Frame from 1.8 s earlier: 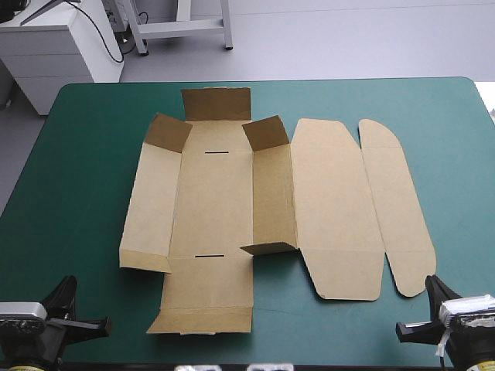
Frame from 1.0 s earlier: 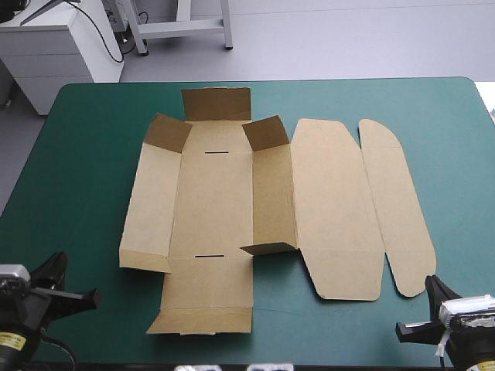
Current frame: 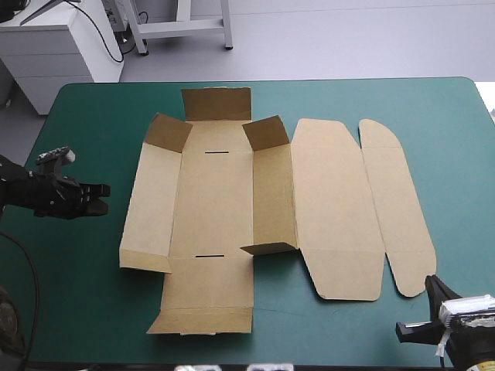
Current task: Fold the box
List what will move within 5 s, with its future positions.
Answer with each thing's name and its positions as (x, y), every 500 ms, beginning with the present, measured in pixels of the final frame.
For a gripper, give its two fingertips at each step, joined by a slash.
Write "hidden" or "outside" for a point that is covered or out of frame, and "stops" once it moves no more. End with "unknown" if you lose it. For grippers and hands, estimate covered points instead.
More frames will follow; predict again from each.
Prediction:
brown cardboard box: (271, 211) (271, 211) (271, 211) (271, 211) (265, 210) (249, 213) (241, 227) (239, 238) (250, 241) (257, 247) (259, 249)
left gripper: (105, 209)/(108, 206) (110, 210)/(115, 204) (132, 217)/(150, 206) (151, 219)/(165, 210) (150, 212)/(153, 209) (151, 190)/(155, 189) (176, 160)/(179, 163) (198, 141)/(199, 146) (212, 141)/(212, 146) (219, 148)/(219, 154) (223, 160)/(223, 165)

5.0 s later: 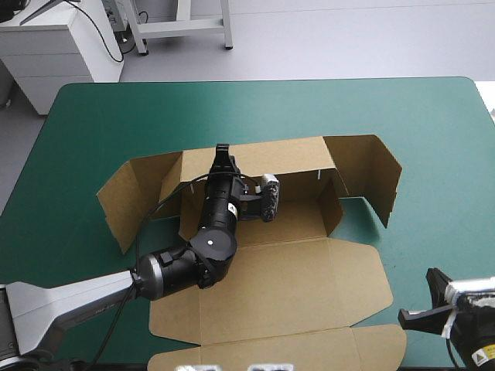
left gripper: (223, 160)/(223, 165) (224, 162)/(224, 168) (224, 164)/(224, 169) (224, 164)/(224, 169) (224, 164)/(224, 169) (224, 164)/(224, 169) (224, 164)/(224, 169) (224, 164)/(224, 169) (225, 164)/(225, 169) (226, 164)/(226, 169) (240, 155)/(237, 190)
right gripper: (428, 270)/(435, 268) (396, 180)/(399, 177) (369, 128)/(372, 125) (356, 161)/(359, 157) (345, 191)/(347, 187) (334, 207)/(335, 203) (324, 219)/(326, 214) (310, 214)/(328, 206) (316, 201)/(340, 195) (325, 195)/(337, 193) (325, 190)/(335, 188)

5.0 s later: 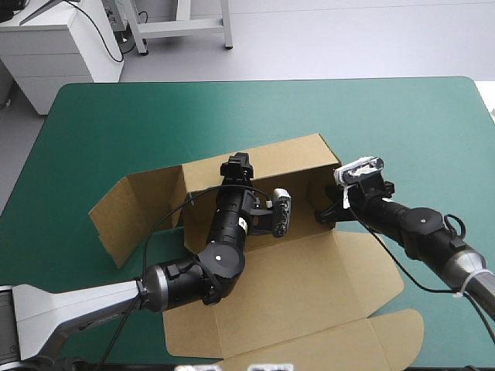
brown cardboard box: (261, 248) (262, 243) (263, 239) (263, 239) (268, 240) (283, 244) (281, 247) (280, 240) (277, 232) (275, 229) (274, 229)
left gripper: (241, 155)/(237, 190) (219, 159)/(226, 191) (177, 156)/(191, 178) (95, 147)/(102, 152) (71, 180)/(73, 183) (72, 178)/(74, 181) stops
right gripper: (325, 190)/(335, 188) (324, 174)/(334, 172) (323, 162)/(333, 160) (324, 162)/(334, 161) (332, 164)/(341, 163) (350, 173)/(358, 172) (345, 177)/(354, 176) (340, 167)/(348, 166) (334, 157)/(349, 155) (330, 167)/(357, 164) (332, 184)/(351, 181)

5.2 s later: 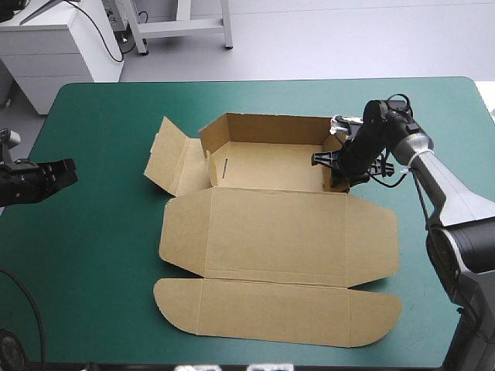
brown cardboard box: (274, 229) (279, 236) (268, 206) (276, 209) (297, 214) (308, 217) (313, 218) (309, 217) (304, 216) (299, 214) (295, 212)
left gripper: (75, 176)/(77, 180) (82, 174)/(84, 177) (100, 168)/(102, 172) (162, 163)/(164, 167) (192, 149)/(193, 154) (207, 143)/(207, 152) (215, 142)/(212, 156) (217, 137)/(214, 153) (227, 145)/(220, 154) (221, 154)/(219, 158) (209, 164)/(217, 162)
right gripper: (333, 186)/(346, 185) (343, 183)/(351, 182) (355, 154)/(364, 152) (355, 156)/(363, 154) (361, 158)/(370, 156) (365, 160)/(374, 157) (367, 161)/(375, 158) (366, 161)/(375, 158) (355, 157)/(363, 155) (348, 155)/(356, 153) (342, 154)/(351, 152)

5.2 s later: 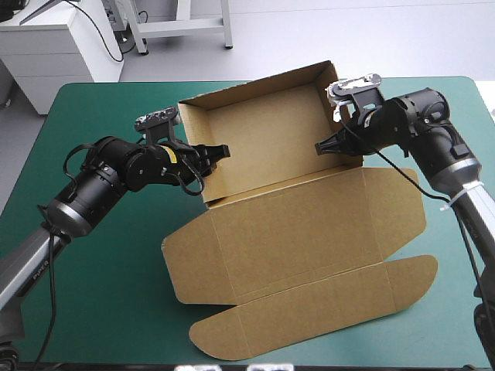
brown cardboard box: (294, 211) (288, 224) (281, 245) (280, 251) (279, 251) (275, 249) (275, 248) (275, 248) (281, 249) (332, 214) (384, 182)
left gripper: (205, 167)/(216, 163) (193, 173)/(201, 171) (199, 191)/(206, 190) (199, 195)/(214, 195) (197, 188)/(220, 188) (187, 158)/(211, 158) (152, 155)/(172, 154) (121, 215)/(134, 215) (108, 260)/(115, 262) (112, 272)/(117, 276) (113, 272)/(117, 275)
right gripper: (340, 154)/(349, 151) (338, 164)/(346, 162) (331, 188)/(340, 186) (320, 191)/(340, 189) (311, 181)/(343, 178) (315, 157)/(347, 153) (319, 160)/(349, 158) (320, 182)/(349, 178) (327, 194)/(346, 191) (389, 164)/(397, 162) (453, 142)/(459, 142)

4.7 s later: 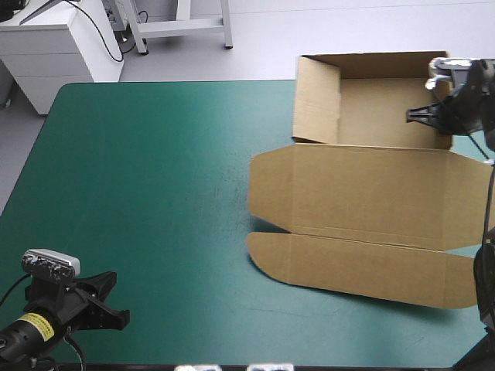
brown cardboard box: (373, 180) (395, 184) (418, 189) (423, 187) stops
left gripper: (112, 272)/(117, 275) (114, 272)/(118, 275) (115, 271)/(120, 274) (115, 273)/(120, 276) (115, 276)/(119, 279) (110, 280)/(114, 283) (94, 292)/(99, 295) (92, 300)/(97, 304) (95, 300)/(100, 303) (97, 302)/(102, 305) (98, 303)/(104, 306)
right gripper: (440, 134)/(449, 133) (465, 150)/(470, 151) (491, 167)/(491, 169) outside (445, 123)/(456, 121) (396, 175)/(401, 170) (407, 224)/(414, 220) (418, 262)/(425, 259) (427, 273)/(434, 272) stops

